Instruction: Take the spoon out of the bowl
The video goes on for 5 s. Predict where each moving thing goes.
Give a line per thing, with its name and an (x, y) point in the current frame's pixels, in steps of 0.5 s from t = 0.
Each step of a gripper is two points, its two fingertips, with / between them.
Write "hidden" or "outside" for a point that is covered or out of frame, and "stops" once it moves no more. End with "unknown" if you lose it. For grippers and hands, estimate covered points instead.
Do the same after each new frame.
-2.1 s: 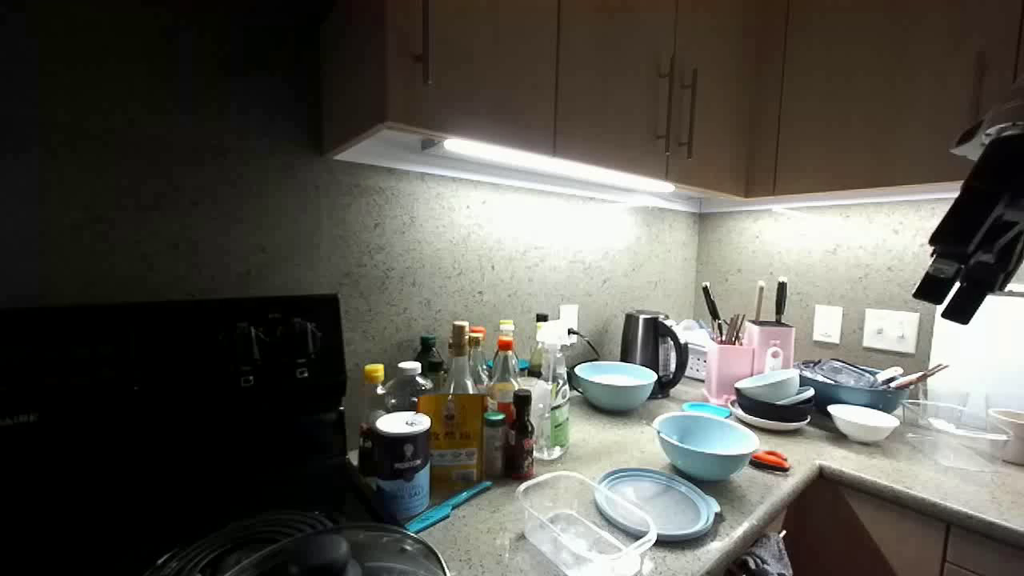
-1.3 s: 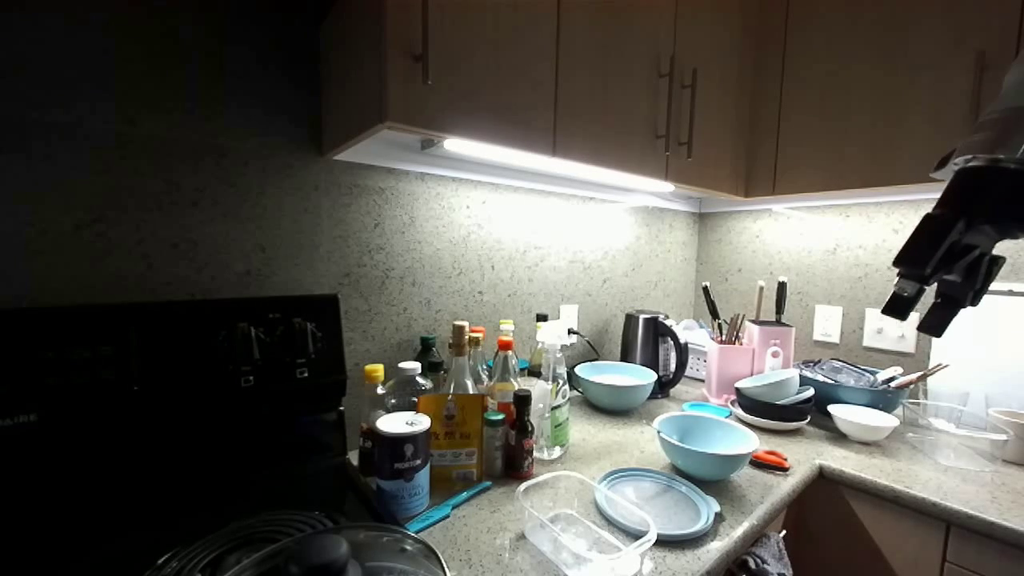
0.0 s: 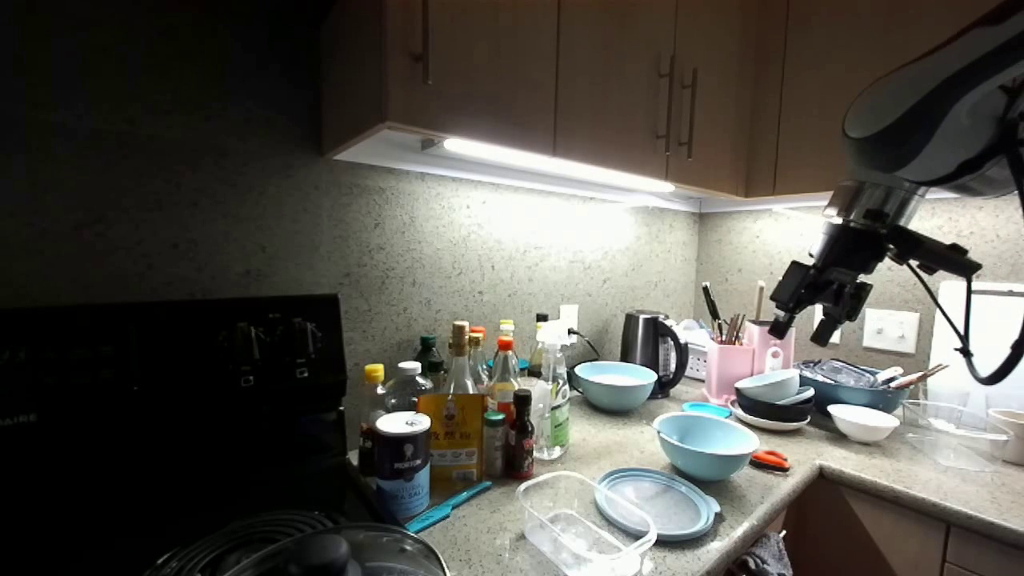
gripper: (817, 345)/(777, 339) (723, 346)/(686, 341) (728, 382)/(698, 382) (739, 388)/(714, 388) (731, 405)/(717, 404) (716, 421)/(708, 418) (710, 423)/(701, 421) (691, 435)/(683, 436) (676, 427)/(668, 429) stops

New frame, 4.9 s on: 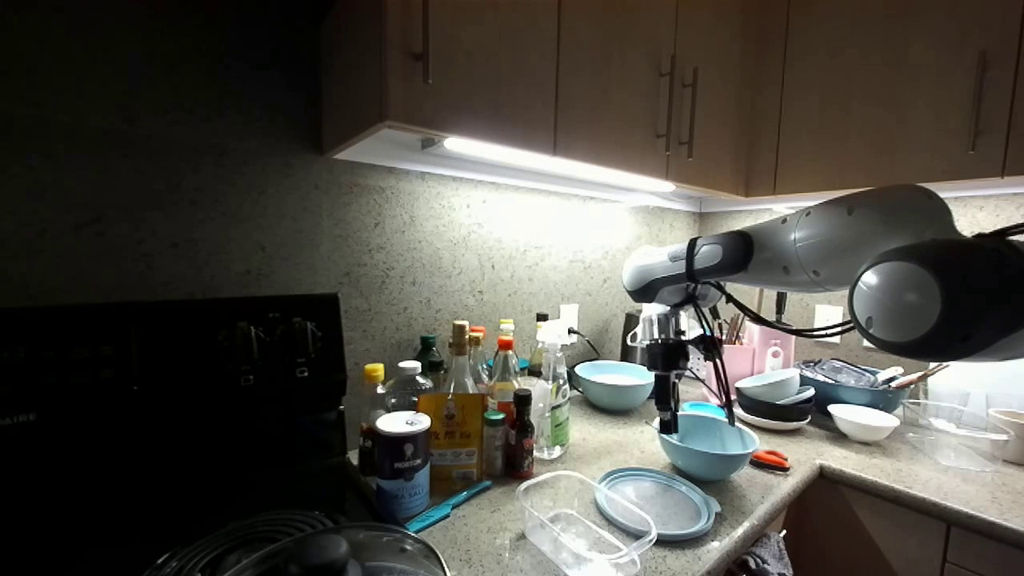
gripper: (674, 434)/(667, 435) (676, 438)/(669, 439) (674, 439)/(670, 441) (671, 438)/(670, 438) (672, 436)/(671, 436) (668, 433)/(666, 434) (664, 431)/(661, 432) (663, 417)/(655, 417) (668, 402)/(662, 401) (684, 418)/(696, 415) (674, 420)/(697, 416)

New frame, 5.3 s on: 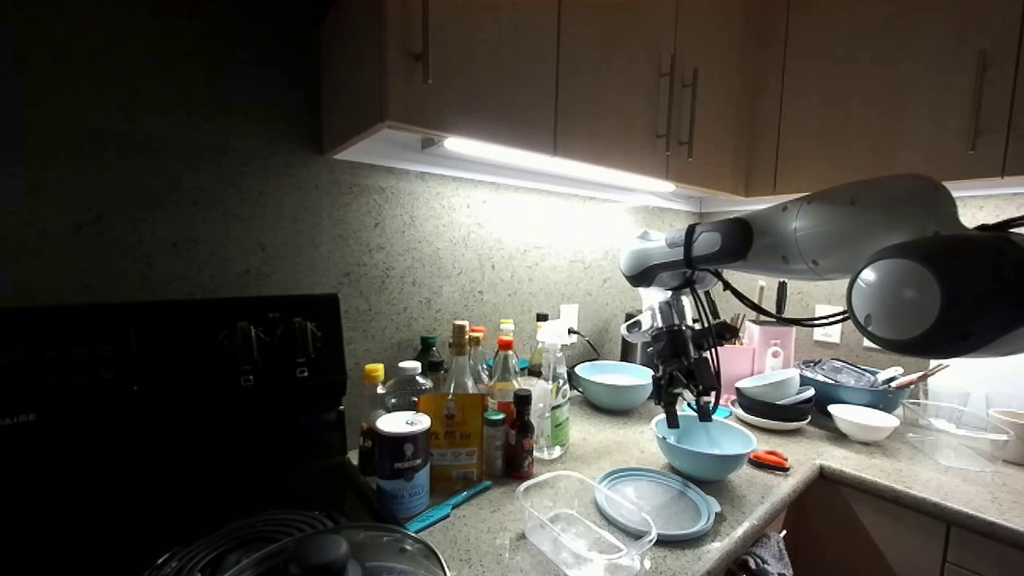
metal spoon: (682, 448) (682, 448) (681, 447) (680, 445) (681, 445) (684, 448) (686, 448) (697, 446) stops
light blue bowl: (706, 445) (706, 445) (706, 445) (706, 445) (706, 444) (707, 440) (707, 440) (719, 446) (722, 446) stops
gripper: (677, 429)/(705, 423) (667, 436)/(698, 429) (660, 437)/(691, 430) (638, 419)/(663, 418) (644, 422)/(662, 422) (655, 436)/(672, 436) (655, 438)/(672, 438) (654, 435)/(671, 435) (657, 434)/(674, 435) (669, 436)/(683, 436) (674, 440)/(680, 441)

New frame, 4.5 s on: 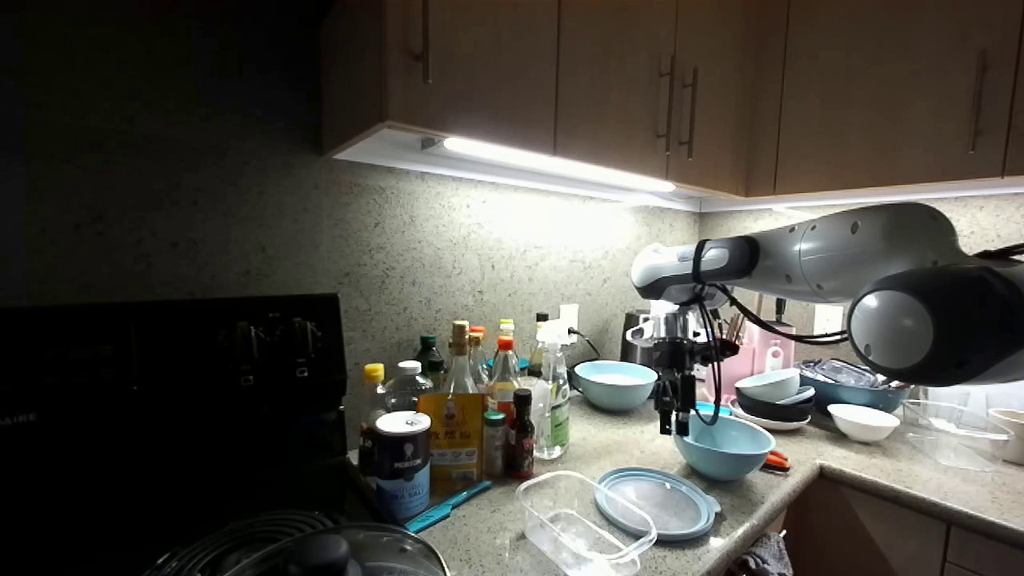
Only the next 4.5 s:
metal spoon: (702, 446) (704, 445) (706, 444) (691, 441) (662, 443) (640, 458) (662, 471) (667, 489) (662, 502) (662, 502)
gripper: (668, 435)/(682, 436) (674, 440)/(680, 440) (672, 439)/(675, 440) (657, 427)/(660, 428) (608, 436)/(610, 436) (585, 460)/(587, 460) (614, 471)/(617, 471) (620, 476)/(628, 475) (618, 468)/(636, 465) (620, 434)/(634, 431)

